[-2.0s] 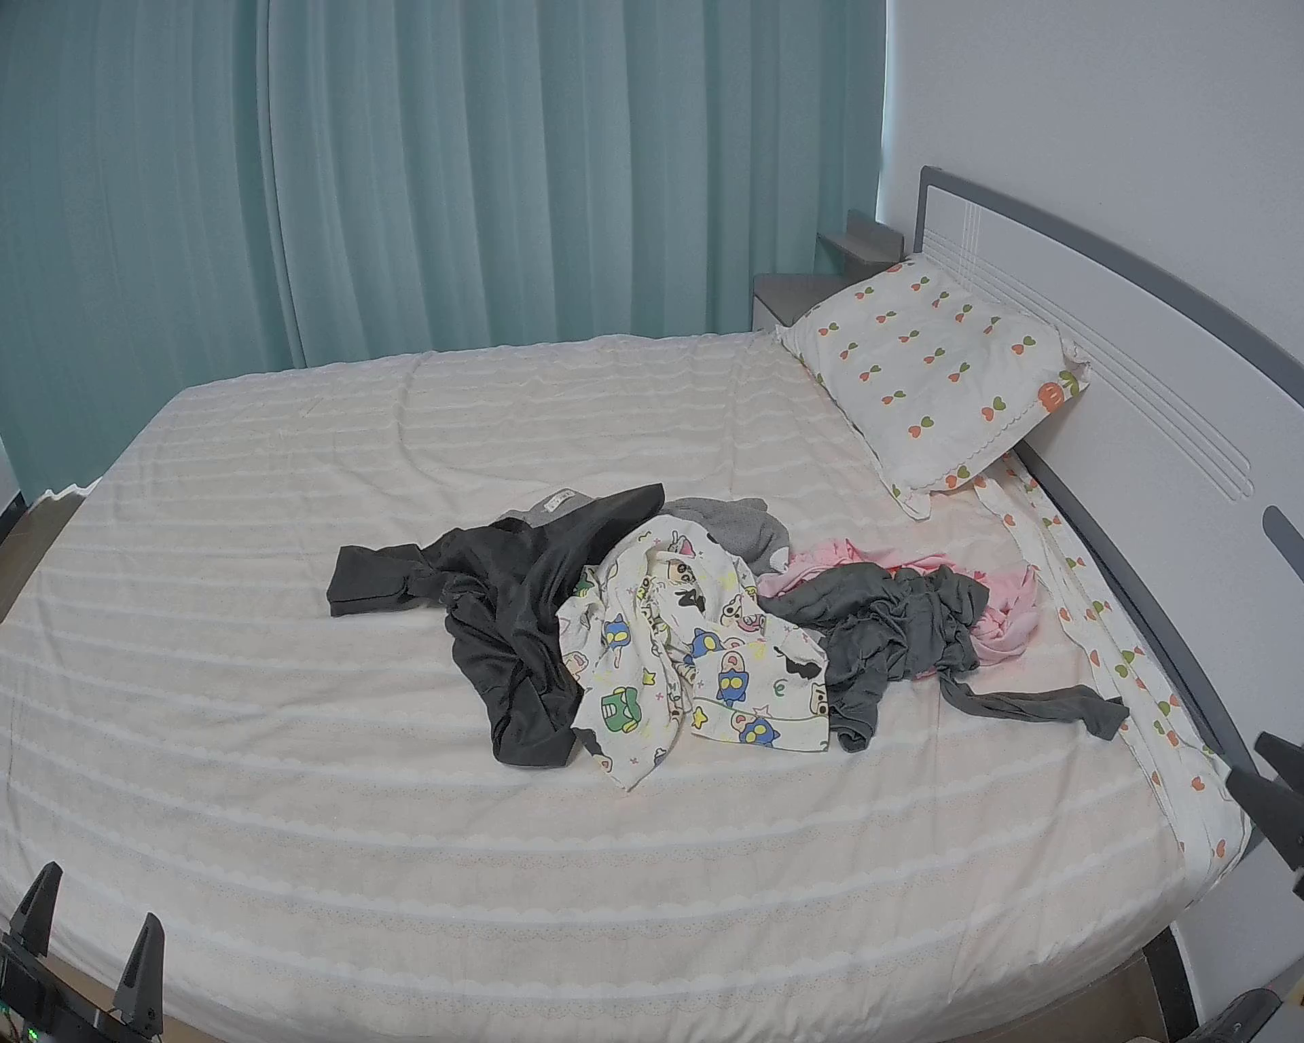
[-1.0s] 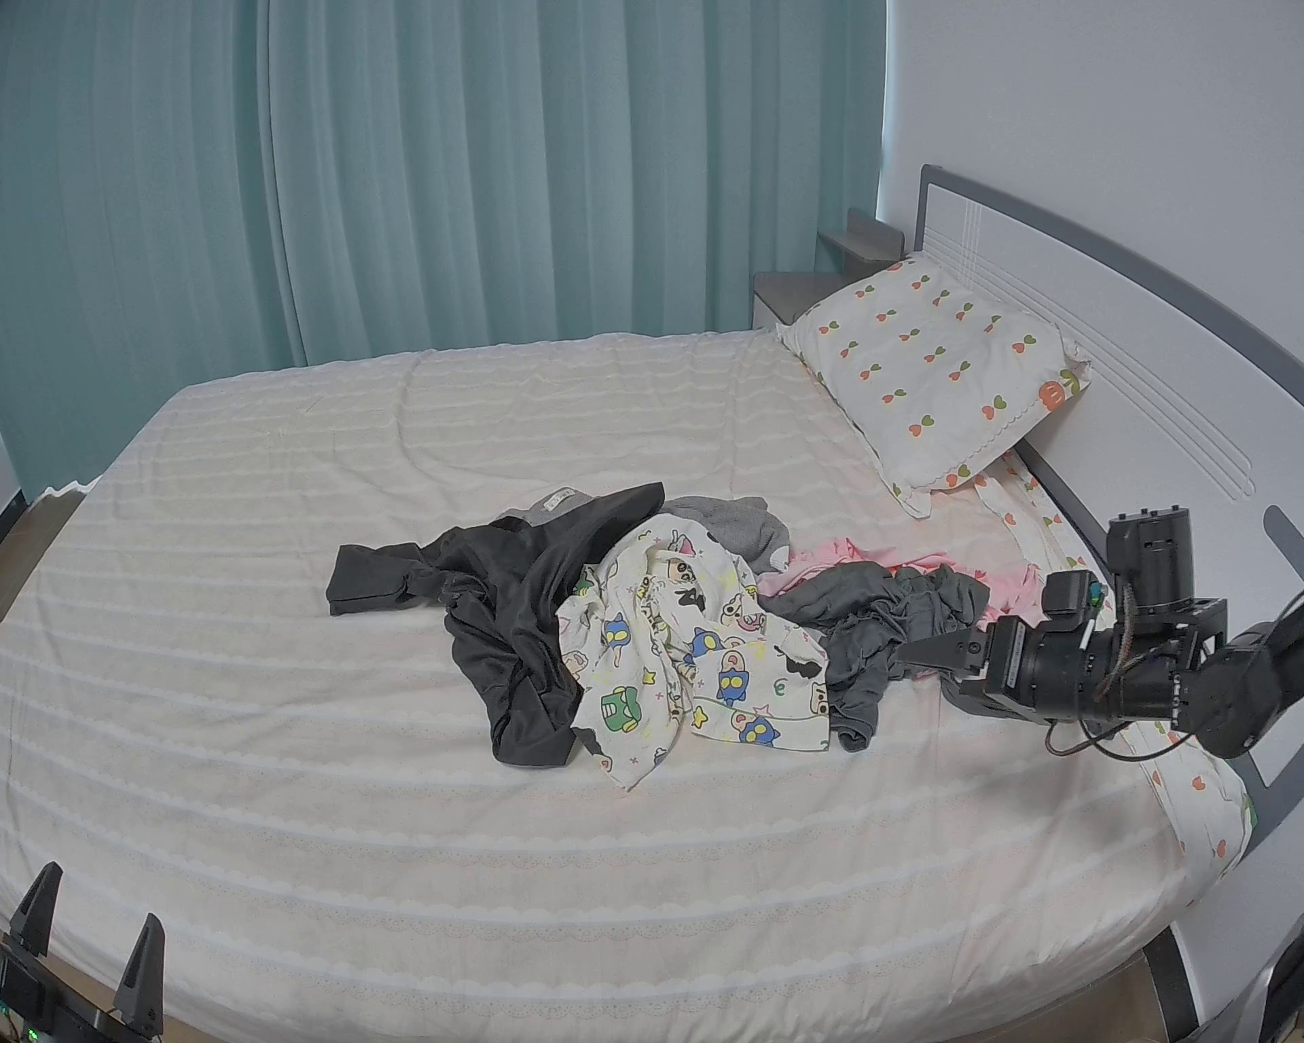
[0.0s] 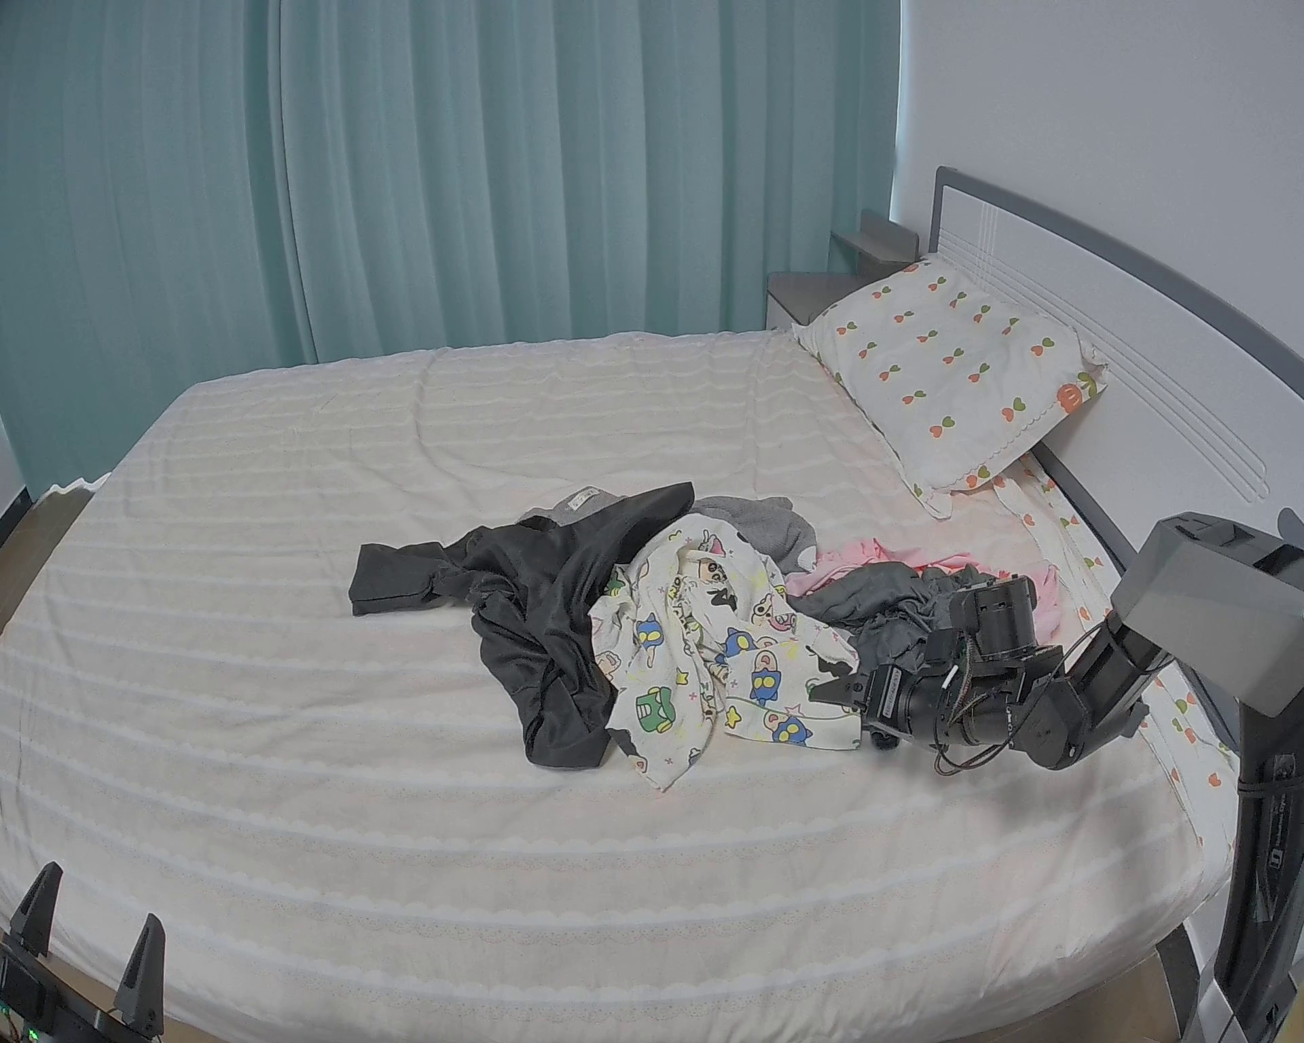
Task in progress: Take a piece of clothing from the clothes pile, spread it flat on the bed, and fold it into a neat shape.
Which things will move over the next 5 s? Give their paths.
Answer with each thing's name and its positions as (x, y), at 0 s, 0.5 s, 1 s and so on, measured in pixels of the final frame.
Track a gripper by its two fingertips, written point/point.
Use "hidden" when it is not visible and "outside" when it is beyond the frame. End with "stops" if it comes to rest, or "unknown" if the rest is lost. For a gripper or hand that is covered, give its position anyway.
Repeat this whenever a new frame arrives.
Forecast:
white cartoon-print shirt: (719, 650) (725, 654) (727, 656) (731, 669) (737, 690) (743, 711) stops
robot's right gripper: (812, 698)/(875, 728) (809, 719)/(872, 747) (802, 703)/(864, 732) (818, 728)/(823, 729) (835, 773)/(838, 774) (884, 893)/(887, 893) (854, 890)/(911, 877) (837, 807)/(901, 800) (792, 801)/(858, 795) (814, 804)/(817, 804) (812, 769)/(815, 768)

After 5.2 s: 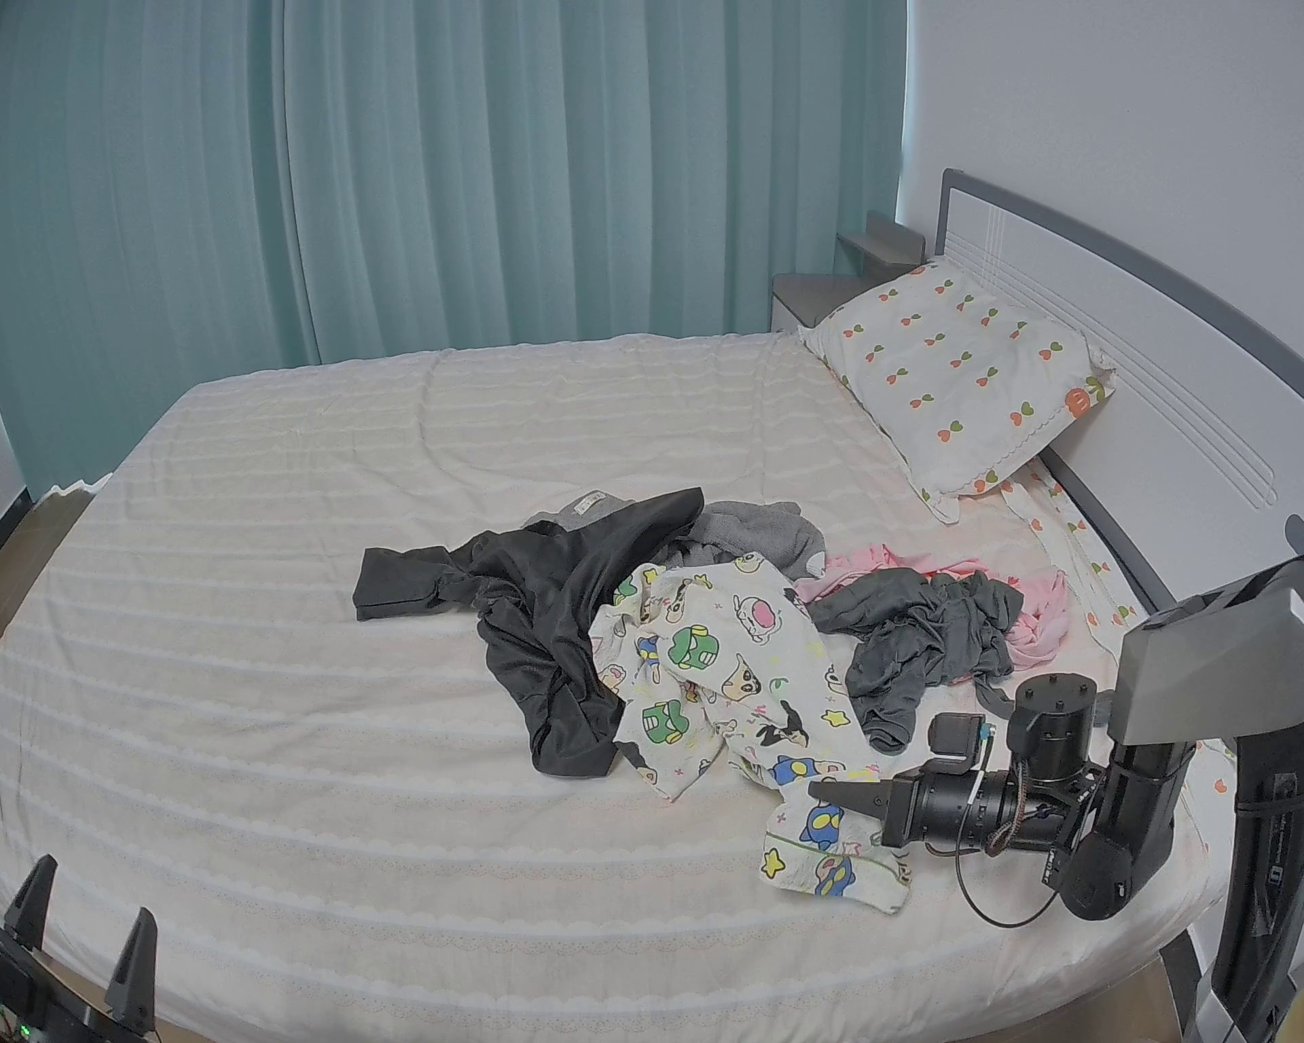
white cartoon-print shirt: (738, 715) (725, 709) (696, 709) (664, 704) (692, 722) (713, 737) (722, 746) (732, 754) (729, 735) (718, 697) (707, 659)
robot's left gripper: (47, 852)/(135, 903) (95, 725)/(174, 824) (388, 761)/(470, 848) (523, 729)/(626, 775) (542, 746)/(643, 780) (587, 713)/(683, 737) (591, 767)/(678, 786) (617, 793)/(621, 793) (560, 721)/(565, 721) (481, 568)/(486, 566) (447, 590)/(451, 589)
robot's right gripper: (814, 785)/(817, 784) (770, 704)/(772, 703) (665, 554)/(668, 555) (674, 530)/(677, 532) (724, 561)/(726, 563) (709, 581)/(711, 582) (727, 580)/(729, 581) (765, 586)/(767, 588) (854, 586)/(856, 588) (935, 493)/(937, 495) (927, 470)/(929, 473)

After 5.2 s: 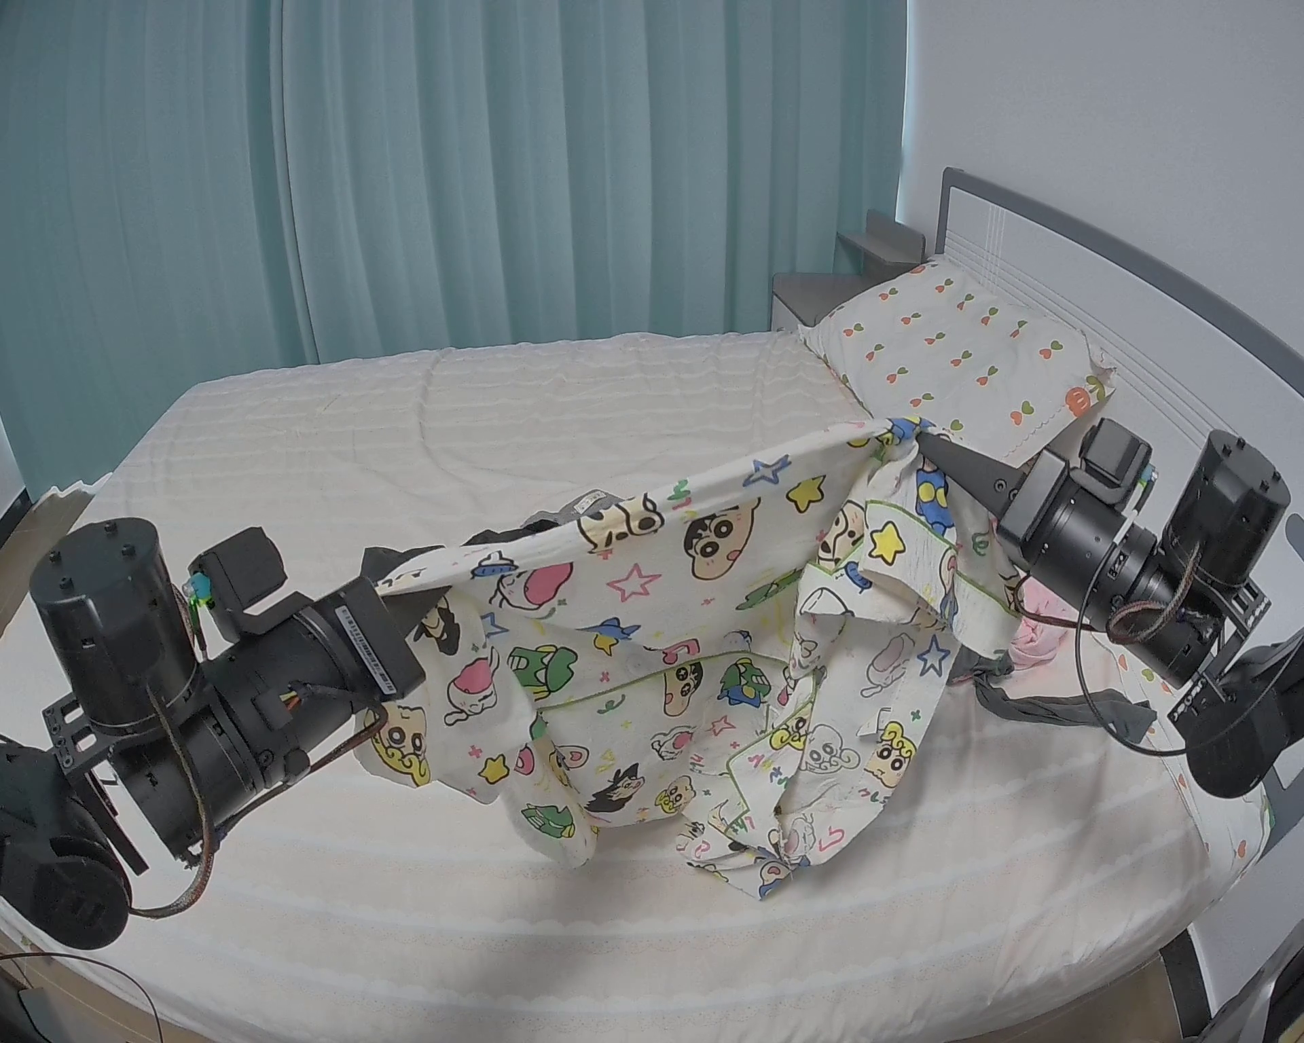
white cartoon-print shirt: (703, 644) (698, 656) (693, 668) (688, 662) (676, 660) (653, 665) (627, 667) (613, 670) stops
robot's left gripper: (437, 572)/(442, 570) (423, 601)/(427, 599) (422, 644)/(427, 642) (422, 645)/(426, 643) (388, 619)/(392, 617) (341, 591)/(344, 588) (323, 585)/(326, 582) (305, 579)/(308, 576) (297, 575)/(300, 572) (288, 570)/(291, 567) (284, 573)/(286, 570)
robot's right gripper: (923, 431)/(925, 434) (914, 462)/(916, 465) (908, 488)/(910, 491) (908, 486)/(910, 488) (900, 481)/(902, 483) (876, 482)/(878, 484) (847, 486)/(849, 488) (807, 493)/(809, 495) (793, 489)/(796, 491) (792, 475)/(795, 478) (813, 500)/(815, 502)

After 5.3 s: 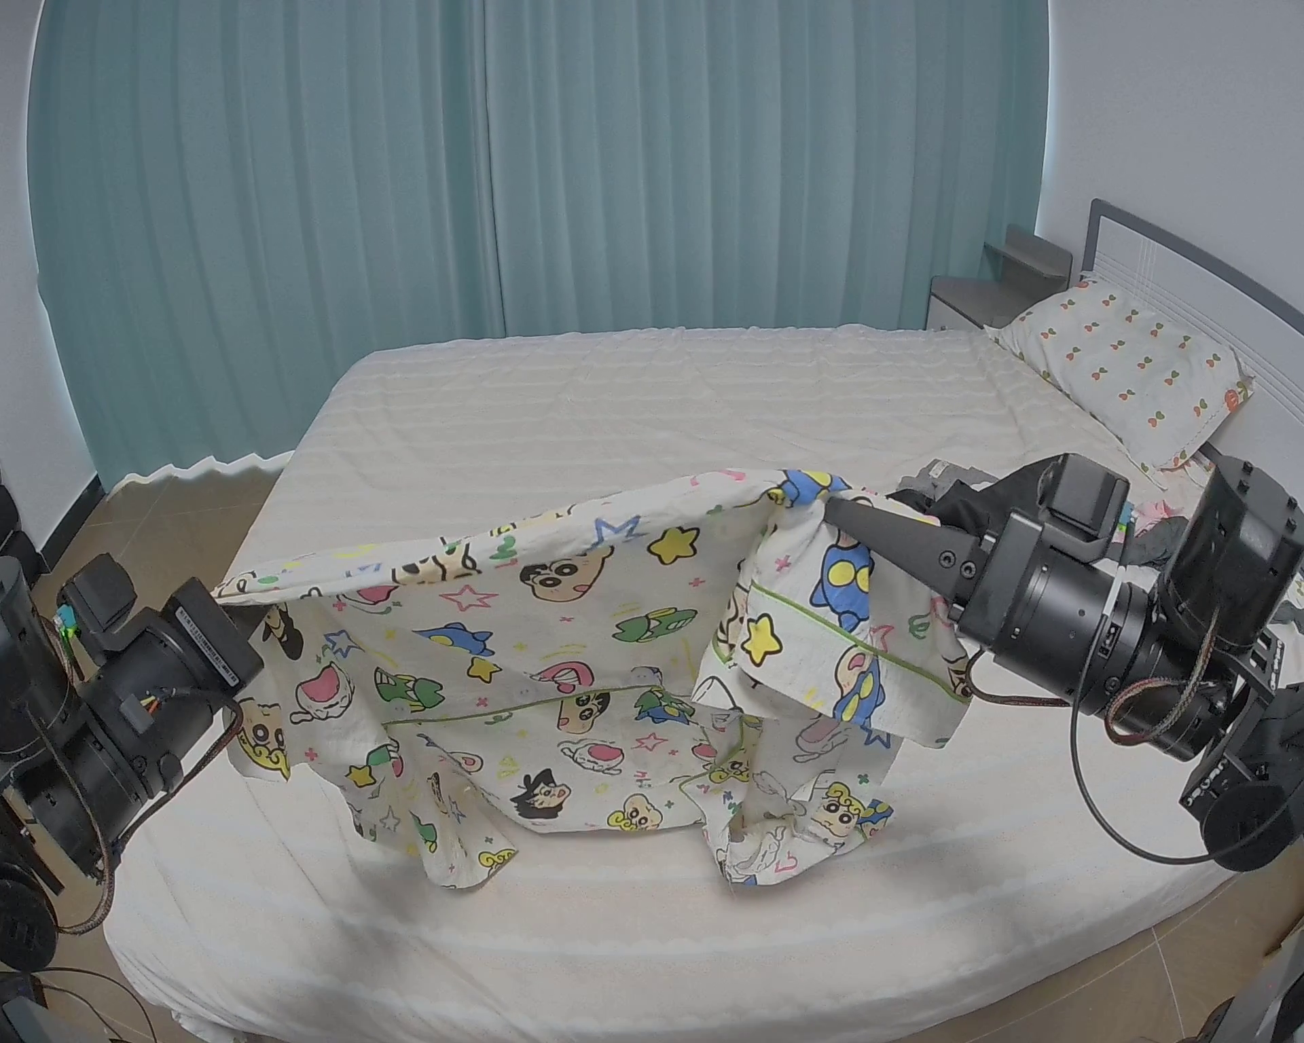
white cartoon-print shirt: (613, 670) (623, 705) (638, 747) (639, 757) (639, 757) (654, 768) (662, 790) (663, 807) (664, 825) (661, 831) (659, 834)
robot's left gripper: (278, 577)/(280, 574) (248, 578)/(251, 575) (213, 622)/(215, 619) (235, 688)/(238, 686) (304, 658)/(308, 656) (351, 643)/(355, 640) (367, 629)/(370, 627) (408, 627)/(412, 625) (454, 642)/(458, 640) (442, 667)/(506, 627) (419, 676)/(487, 631)
robot's right gripper: (837, 507)/(839, 509) (884, 519)/(885, 521) (945, 539)/(943, 540) (928, 528)/(929, 530) (886, 557)/(888, 560) (884, 559)/(886, 561) (888, 544)/(890, 546) (873, 551)/(875, 554) (836, 595)/(839, 597) (792, 601)/(842, 634) (817, 615)/(866, 662)

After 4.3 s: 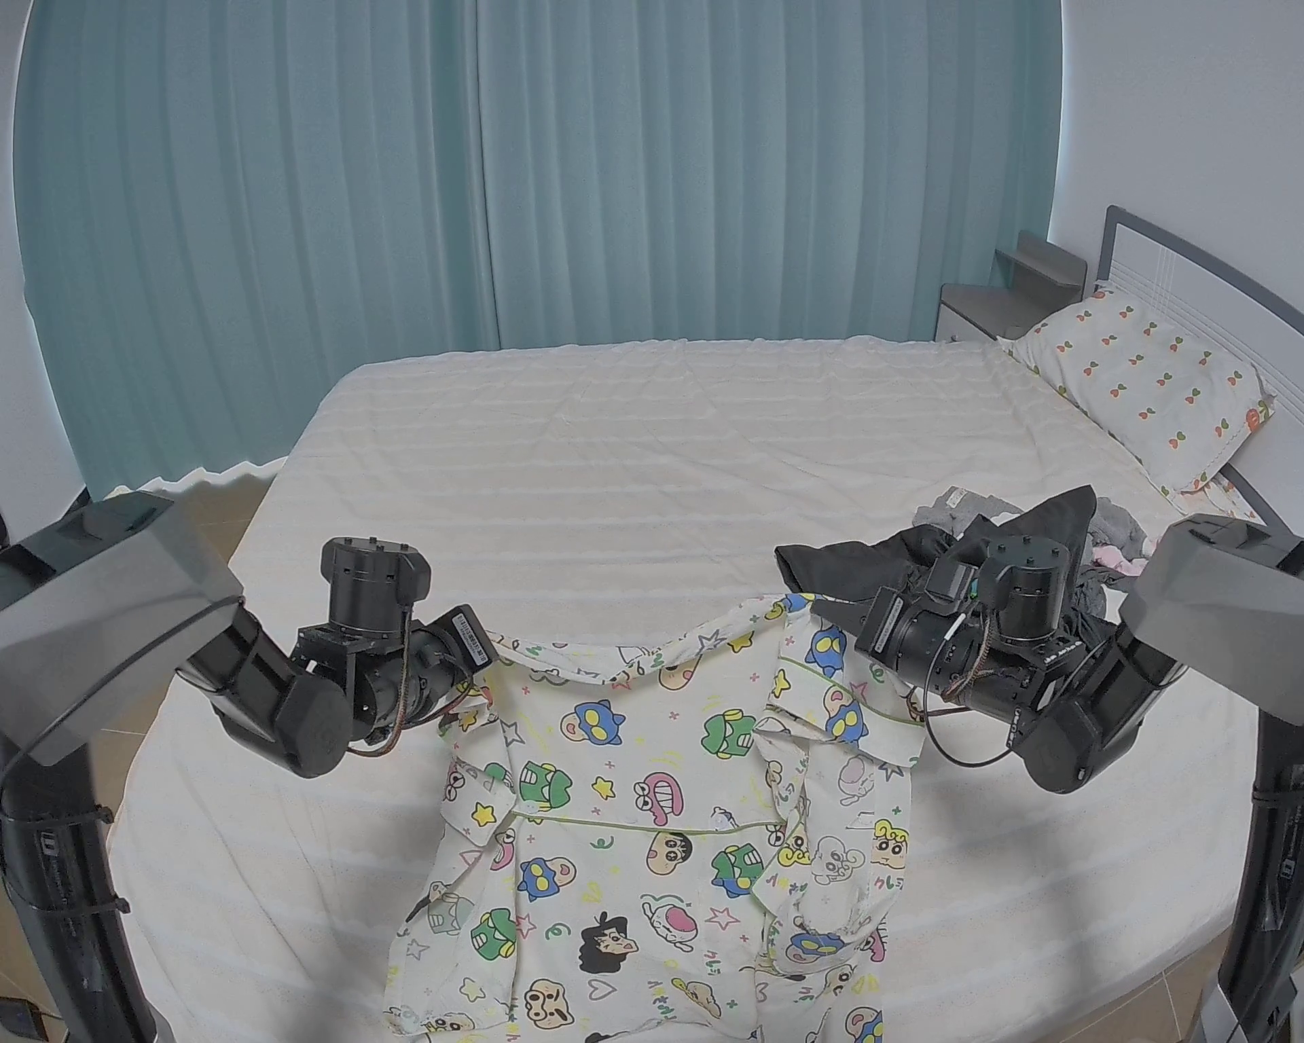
white cartoon-print shirt: (660, 831) (662, 831) (654, 839) (651, 839) (649, 839) (641, 834) (640, 833) (641, 836) (642, 840) stops
robot's left gripper: (463, 651)/(478, 642) (429, 674)/(499, 629) (393, 670)/(458, 626) (372, 672)/(442, 638) (371, 691)/(438, 655) (361, 693)/(416, 635) (375, 687)/(429, 621) (419, 675)/(474, 619) (418, 700)/(480, 659) (410, 711)/(477, 680) (387, 727)/(459, 717)
robot's right gripper: (812, 605)/(832, 618) (810, 600)/(859, 642) (839, 594)/(881, 651) (834, 633)/(880, 690) (818, 675)/(870, 727) (809, 686)/(864, 737) (799, 691)/(856, 741) (794, 696)/(852, 745) (776, 743)/(851, 767) (785, 786)/(871, 779) (785, 799)/(870, 780)

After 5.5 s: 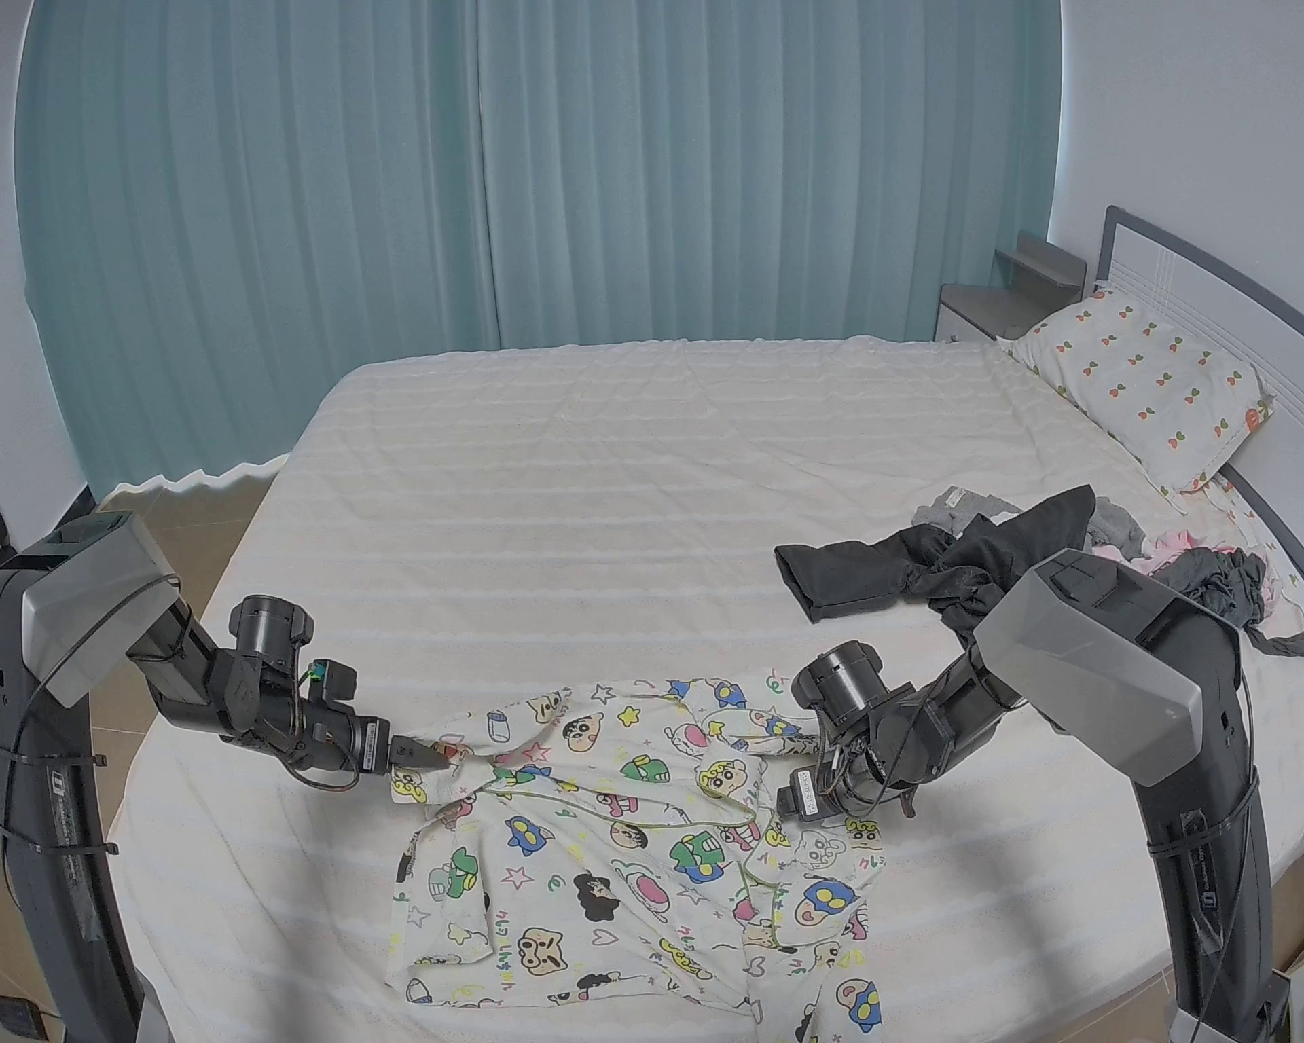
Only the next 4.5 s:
robot's left gripper: (379, 761)/(440, 766) (352, 741)/(390, 720) (340, 717)/(374, 679) (318, 707)/(354, 658) (261, 705)/(284, 628) (227, 712)/(239, 621) (230, 719)/(242, 629) (232, 722)/(245, 632) (234, 726)/(247, 635) (241, 735)/(255, 645)
robot's right gripper: (788, 809)/(873, 788) (789, 811)/(874, 789) (784, 802)/(869, 789) (775, 737)/(861, 741) (797, 690)/(875, 719) (794, 686)/(863, 721) (784, 694)/(852, 728) (821, 693)/(824, 695) (824, 577)/(827, 580) (823, 567)/(826, 569)

